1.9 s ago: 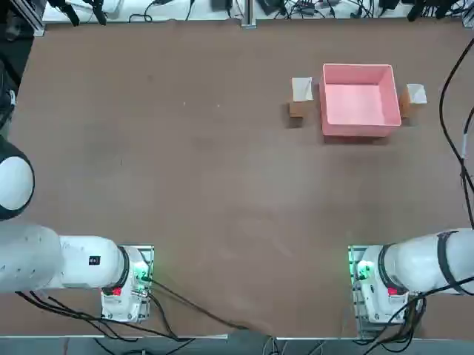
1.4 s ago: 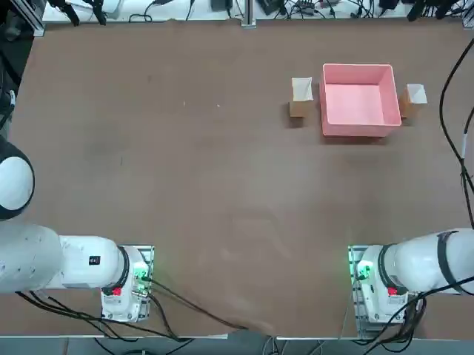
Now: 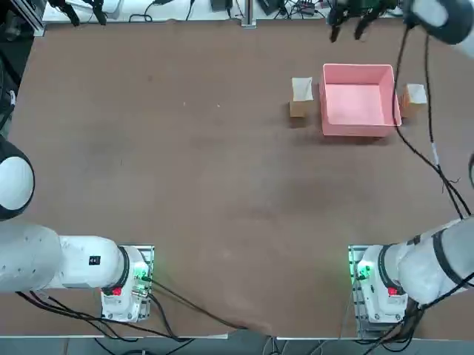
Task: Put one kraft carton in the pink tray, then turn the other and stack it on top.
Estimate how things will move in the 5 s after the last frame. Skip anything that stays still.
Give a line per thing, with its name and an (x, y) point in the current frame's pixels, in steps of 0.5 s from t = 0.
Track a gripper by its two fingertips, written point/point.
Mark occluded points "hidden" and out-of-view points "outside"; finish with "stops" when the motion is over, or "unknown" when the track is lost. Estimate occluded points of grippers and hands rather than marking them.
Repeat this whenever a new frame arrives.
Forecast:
kraft carton with white top: (301, 97) (301, 97) (301, 97) (301, 97) (301, 97) (306, 86) (328, 57) (355, 46) (374, 52) (375, 68) (373, 82)
right gripper: (333, 41)/(357, 39) (312, 60)/(334, 57) (292, 78)/(310, 75) (285, 90)/(300, 88) (289, 96)/(298, 95) (293, 86)/(302, 84) (315, 57)/(324, 51) (346, 48)/(352, 39) (370, 57)/(372, 46) (375, 77)/(374, 64) (376, 95)/(374, 82)

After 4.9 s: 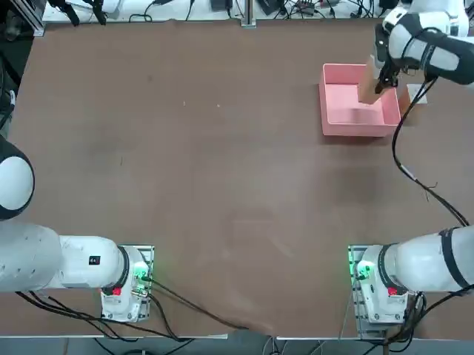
kraft carton with white top: (374, 81) (369, 87) (364, 92) (363, 96) stops
right gripper: (378, 93)/(375, 80) (372, 100)/(370, 86) (367, 106)/(365, 93) (365, 108)/(363, 93) (374, 99)/(371, 77) (393, 77)/(395, 55) (413, 56)/(422, 37) (418, 55)/(437, 46) (411, 60)/(433, 59) (408, 70)/(426, 71) (403, 81)/(420, 83)

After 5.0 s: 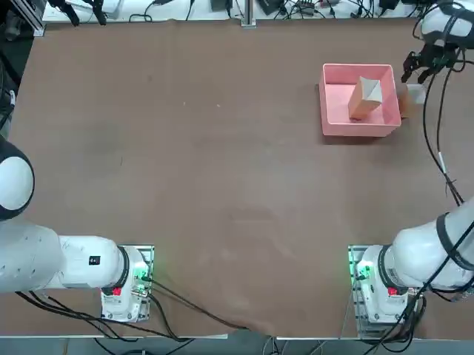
kraft carton with white top: (412, 101) (412, 101) (412, 101) (412, 101) (412, 101) (412, 99) (421, 88) (423, 71) (416, 59) (394, 63) (381, 72)
right gripper: (403, 81)/(420, 83) (403, 86)/(419, 87) (403, 90)/(418, 91) (403, 94)/(417, 95) (403, 97)/(413, 98) (404, 97)/(413, 96) (412, 86)/(420, 82) (415, 70)/(423, 64) (410, 59)/(417, 51) (394, 68)/(396, 57) (384, 81)/(383, 69)

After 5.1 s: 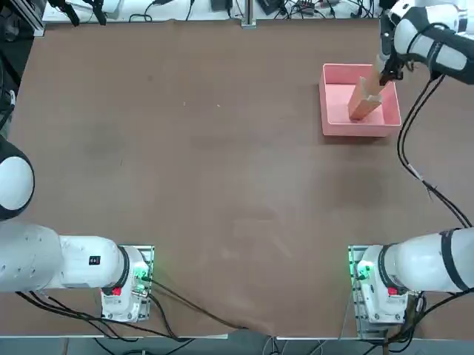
kraft carton with white top: (378, 75) (376, 80) (370, 89) (367, 96) stops
right gripper: (382, 85)/(381, 72) (380, 89)/(379, 77) (380, 95)/(378, 79) (388, 88)/(387, 65) (400, 57)/(403, 34) (412, 23)/(420, 6) (416, 11)/(435, 3) (414, 7)/(441, 10) (411, 10)/(440, 15) (408, 16)/(436, 19) (404, 21)/(433, 23)

